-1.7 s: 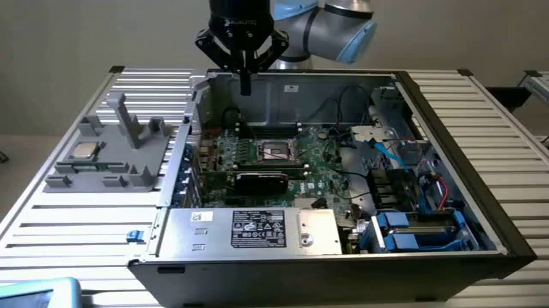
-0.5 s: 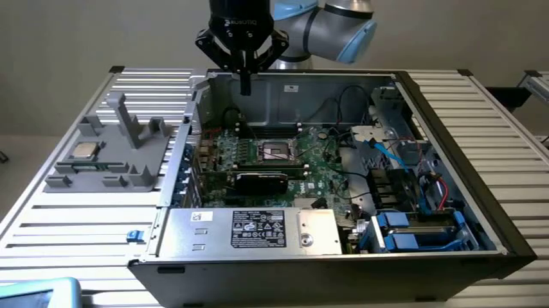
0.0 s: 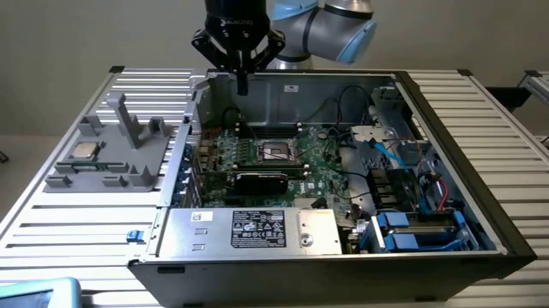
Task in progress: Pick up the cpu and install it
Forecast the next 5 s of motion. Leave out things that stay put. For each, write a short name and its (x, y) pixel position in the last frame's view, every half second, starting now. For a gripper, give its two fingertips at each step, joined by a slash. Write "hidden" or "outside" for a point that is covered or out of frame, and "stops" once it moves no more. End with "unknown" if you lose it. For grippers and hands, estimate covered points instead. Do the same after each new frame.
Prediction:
gripper: (245, 93)/(244, 93) (240, 93)/(239, 93) (230, 93)/(229, 93) (216, 92)/(215, 92) (205, 92)/(205, 92) (191, 92)/(190, 92) (177, 91)/(177, 91) (163, 91)/(162, 91) (149, 91)/(148, 91) (134, 91)/(133, 91) (121, 91)/(120, 91)

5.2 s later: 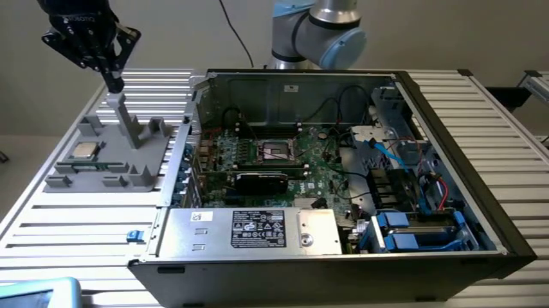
gripper: (119, 90)/(118, 90) (117, 89)/(117, 89) (106, 88)/(105, 88) (94, 89)/(93, 89) (82, 91)/(81, 91) (70, 92)/(69, 92) (60, 91)/(60, 91) (56, 89)/(55, 89) (56, 85)/(55, 85) stops

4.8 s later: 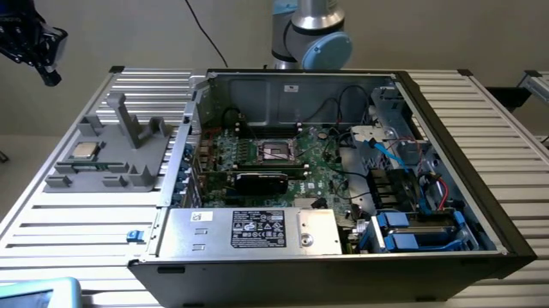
gripper: (55, 83)/(54, 83) (55, 83)/(54, 83) (54, 83)/(54, 83) (53, 83)/(53, 83) (53, 83)/(52, 83) (52, 83)/(52, 83) (52, 83)/(51, 83) (52, 83)/(51, 83) (58, 83)/(46, 83) (63, 82)/(39, 81) (62, 83)/(34, 83)

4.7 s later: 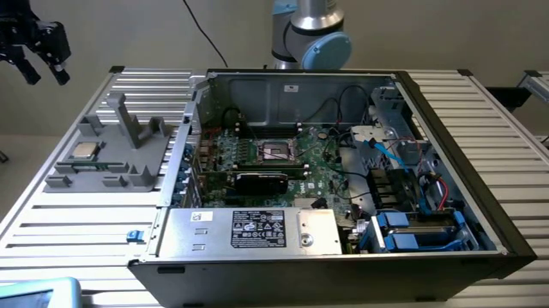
gripper: (63, 82)/(38, 82) (62, 84)/(34, 84) (63, 86)/(33, 87) (67, 88)/(28, 88) (69, 92)/(30, 93) (69, 97)/(30, 97) (69, 100)/(30, 100) (71, 104)/(33, 104) (72, 107)/(34, 107) (73, 111)/(35, 111) (75, 114)/(38, 114)

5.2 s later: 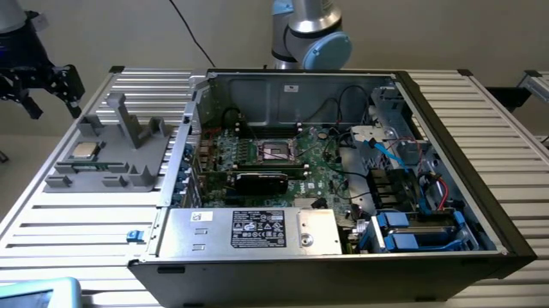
gripper: (76, 116)/(39, 116) (78, 120)/(41, 120) (82, 123)/(46, 123) (84, 126)/(49, 127) (86, 130)/(51, 130) (88, 132)/(54, 133) (90, 135)/(56, 136) (91, 136)/(56, 136) (92, 139)/(58, 140) (95, 142)/(61, 142) (97, 144)/(64, 144)

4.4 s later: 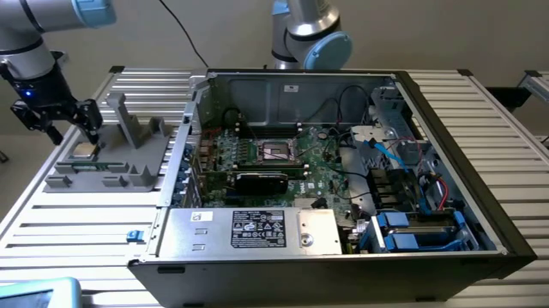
gripper: (94, 142)/(61, 142) (97, 143)/(64, 144) (97, 145)/(65, 145) (98, 147)/(65, 147) (98, 147)/(66, 148) (100, 146)/(68, 147) stops

